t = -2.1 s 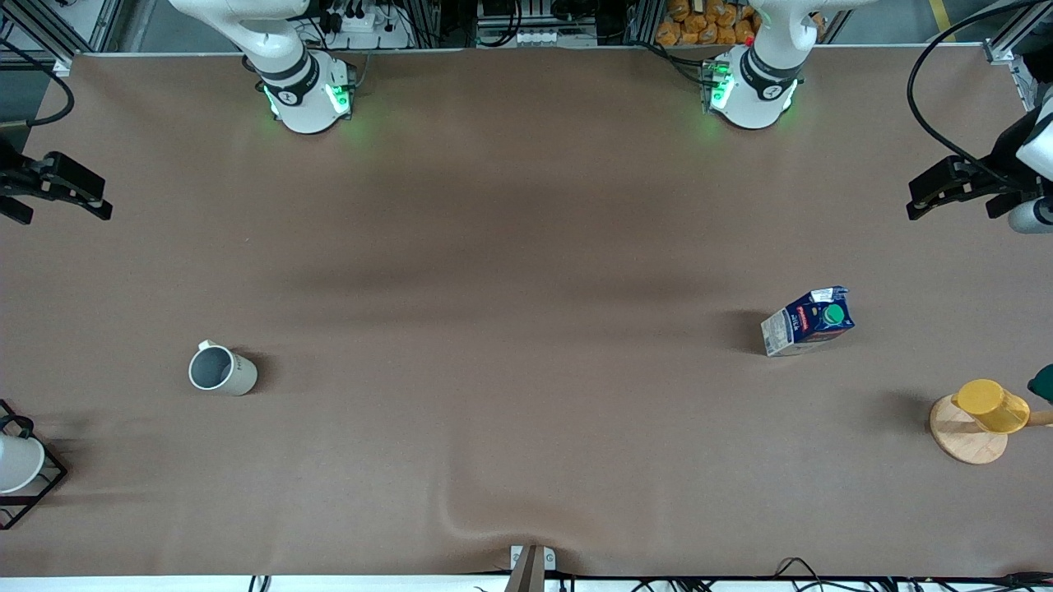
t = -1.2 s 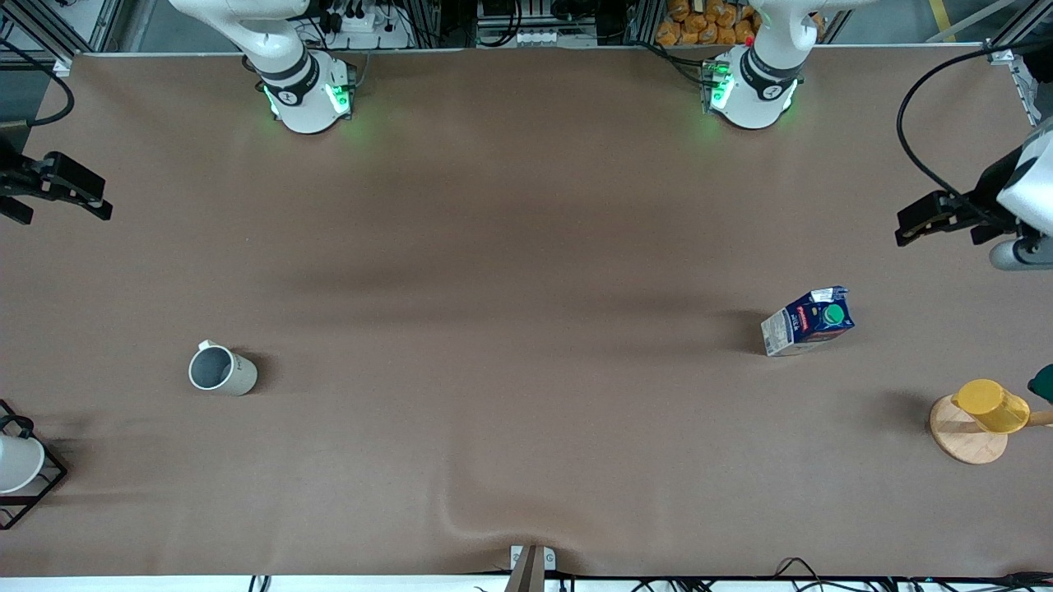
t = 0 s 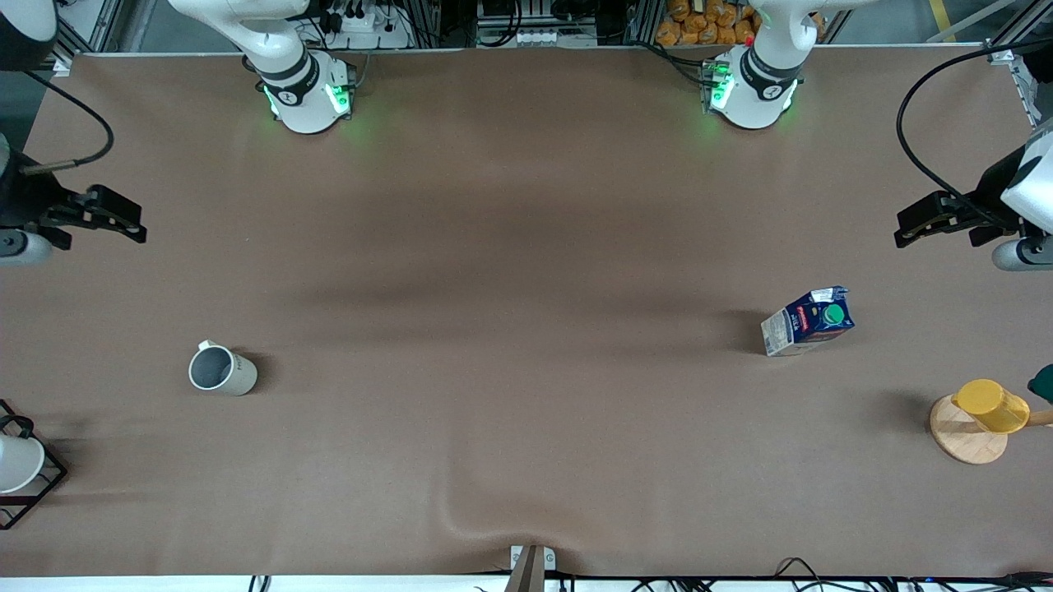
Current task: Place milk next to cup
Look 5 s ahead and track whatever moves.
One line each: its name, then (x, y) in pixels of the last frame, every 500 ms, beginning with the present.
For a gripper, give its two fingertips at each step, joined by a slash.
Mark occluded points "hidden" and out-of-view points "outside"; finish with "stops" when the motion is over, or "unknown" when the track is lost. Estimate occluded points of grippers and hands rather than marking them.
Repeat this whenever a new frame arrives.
grey mug: (222, 368) (222, 368) (222, 368) (222, 368) (222, 368) (222, 368) (222, 368) (222, 368) (222, 368) (231, 373) (316, 366)
robot's left gripper: (900, 242)/(969, 240) (897, 242)/(966, 240) (898, 242)/(967, 240) (897, 242)/(966, 240) (898, 243)/(967, 241) (903, 248)/(970, 245) (897, 266)/(963, 263) (905, 264)/(972, 261) (912, 256)/(980, 253) (912, 243)/(983, 240) (912, 237)/(983, 235)
robot's right gripper: (72, 242)/(141, 236) (97, 266)/(161, 260) (189, 322)/(245, 311) (228, 353)/(277, 338) (222, 370)/(265, 343) (222, 378)/(262, 347) (208, 372)/(247, 343) (210, 367)/(248, 338) (219, 361)/(247, 341) (235, 355)/(237, 353) (298, 370)/(300, 367)

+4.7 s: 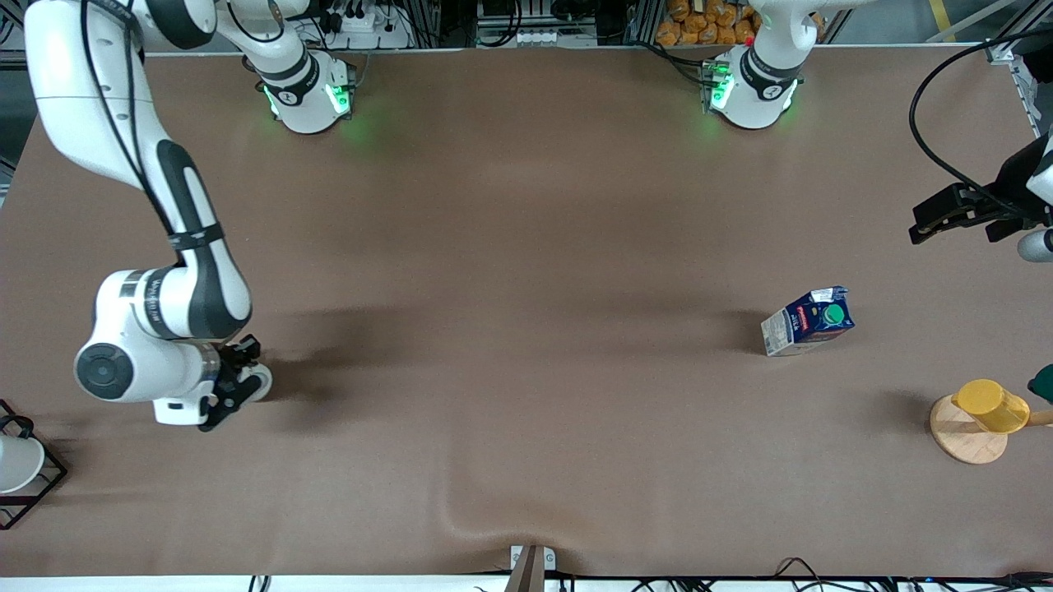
grey mug: (237, 377) (378, 357) (496, 339) (527, 328) stops
robot's left gripper: (915, 239)/(986, 236) (912, 237)/(983, 235) (911, 231)/(982, 228) (909, 227)/(979, 224) (906, 226)/(976, 224) (879, 283)/(941, 281) (837, 330)/(891, 328) (812, 324)/(863, 322) (809, 314)/(858, 312) (811, 313)/(847, 311) (813, 312)/(835, 310)
robot's right gripper: (249, 363)/(252, 361) (379, 358)/(381, 355) (504, 320)/(505, 317) (528, 313)/(529, 304) (540, 327)/(545, 287) (451, 357)/(473, 308) (239, 369)/(287, 321) (103, 279)/(171, 247) (62, 218)/(132, 205) (70, 206)/(138, 204) (54, 198)/(123, 198)

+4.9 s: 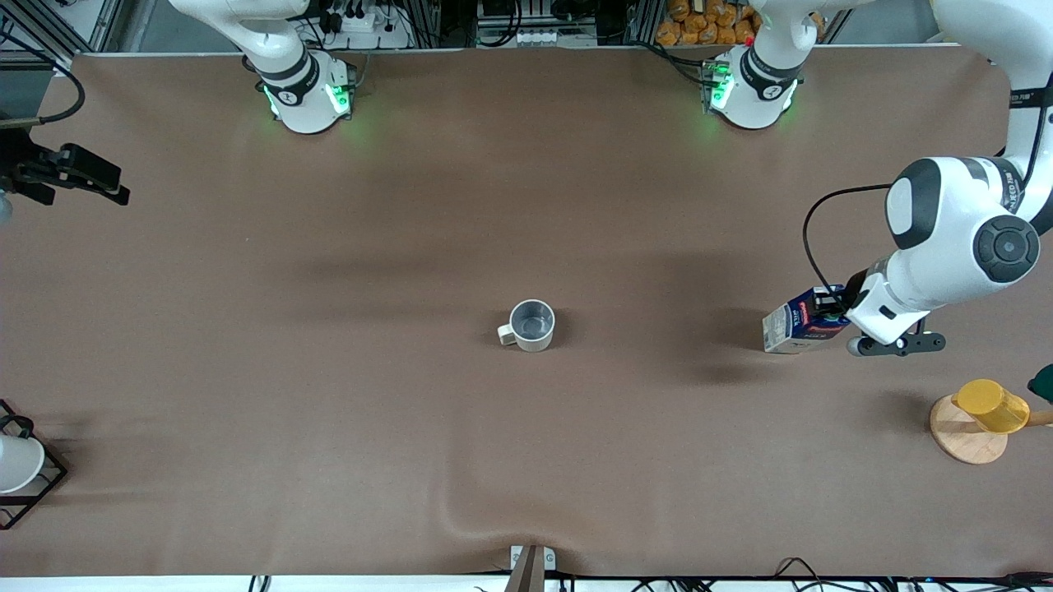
blue and white milk carton: (808, 321) (735, 301) (660, 280) (585, 259) (557, 264) (545, 268) (535, 273) stops
robot's left gripper: (814, 312)/(836, 311) (770, 298)/(793, 297) (654, 262)/(678, 259) (573, 240)/(595, 237) (545, 245)/(567, 244) (532, 255)/(553, 253) (529, 261)/(550, 259) (511, 264)/(552, 259) (530, 265)/(584, 255) (762, 269)/(827, 258) (797, 265)/(861, 252)

